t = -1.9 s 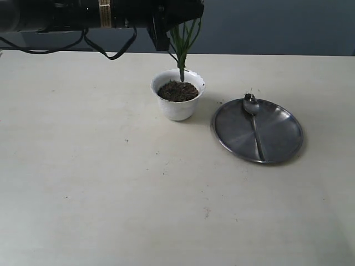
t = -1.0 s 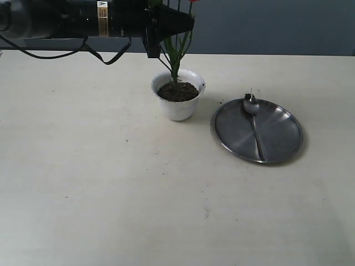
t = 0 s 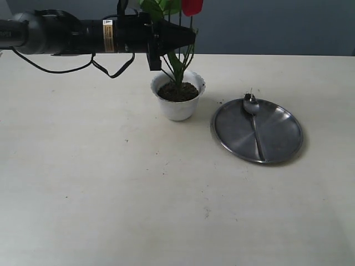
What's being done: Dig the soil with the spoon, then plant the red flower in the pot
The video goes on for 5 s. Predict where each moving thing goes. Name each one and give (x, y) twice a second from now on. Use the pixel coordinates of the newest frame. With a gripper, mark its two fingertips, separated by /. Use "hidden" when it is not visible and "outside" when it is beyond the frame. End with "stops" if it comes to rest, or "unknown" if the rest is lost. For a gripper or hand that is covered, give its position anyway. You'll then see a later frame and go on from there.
red flower with green stems: (176, 39) (185, 40) (179, 40) (176, 40) (179, 41) stops
robot's left gripper: (199, 36)/(200, 38) (208, 46)/(208, 47) (198, 43)/(199, 44) (198, 47)/(198, 48) (200, 51)/(201, 52) (201, 54)/(201, 55) (201, 57)/(201, 58) (200, 57)/(201, 58) (200, 61)/(200, 61) (200, 60)/(201, 61) (200, 63)/(201, 64)

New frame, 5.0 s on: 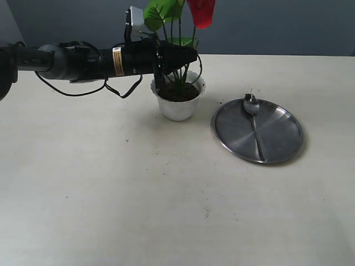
red flower with green stems: (180, 43) (178, 43) (187, 41) (195, 41) (196, 41) (201, 40) (202, 41) (201, 41) (175, 48) (163, 50) (161, 43)
white pot with soil: (178, 95) (179, 95) (184, 94) (189, 94) (189, 93) (191, 92) (190, 89) (190, 89) (189, 86) stops
robot's left gripper: (200, 63)/(201, 64) (199, 61)/(199, 62) (191, 75)/(195, 83) (192, 73)/(196, 82) (193, 74)/(196, 83) (193, 72)/(198, 87) (192, 69)/(197, 84) (191, 68)/(196, 85) (191, 61)/(197, 80) (181, 46)/(188, 64) (182, 43)/(187, 57)

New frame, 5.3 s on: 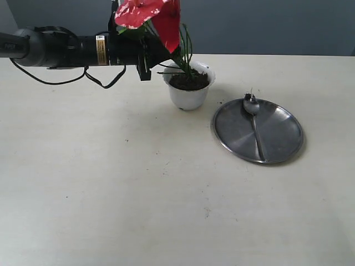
red flower with green stems: (161, 35) (164, 34) (171, 29) (180, 26) (181, 28) (183, 30) (177, 30) (171, 30) (169, 31) (172, 35) (189, 37)
robot's left gripper: (183, 47)/(185, 51) (181, 37)/(183, 40) (179, 25)/(180, 29) (192, 20)/(193, 24) (195, 30)/(196, 34) (195, 33)/(196, 36) (194, 32)/(195, 36) (185, 30)/(186, 33) (182, 30)/(183, 33) (184, 46)/(185, 49) (196, 49)/(197, 52)

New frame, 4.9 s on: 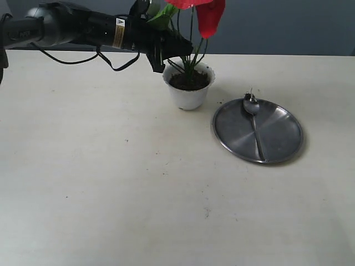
red flower with green stems: (187, 37) (195, 37) (202, 38) (206, 38) (198, 38) (190, 38) (184, 38) (183, 38) (213, 40) stops
robot's left gripper: (194, 48)/(195, 51) (199, 52)/(200, 55) (195, 66)/(195, 67) (182, 65)/(182, 66) (183, 65)/(183, 66) (174, 64)/(175, 65) (175, 65)/(175, 65) (175, 62)/(176, 67) (174, 59)/(177, 69) (144, 50)/(148, 59) (137, 22)/(137, 22)

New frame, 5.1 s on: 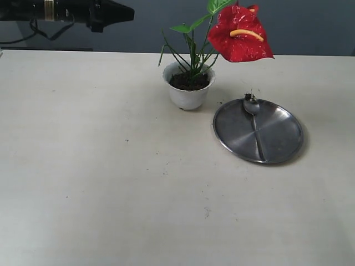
robot's left gripper: (135, 11)/(135, 11) outside outside outside outside outside outside outside outside outside outside

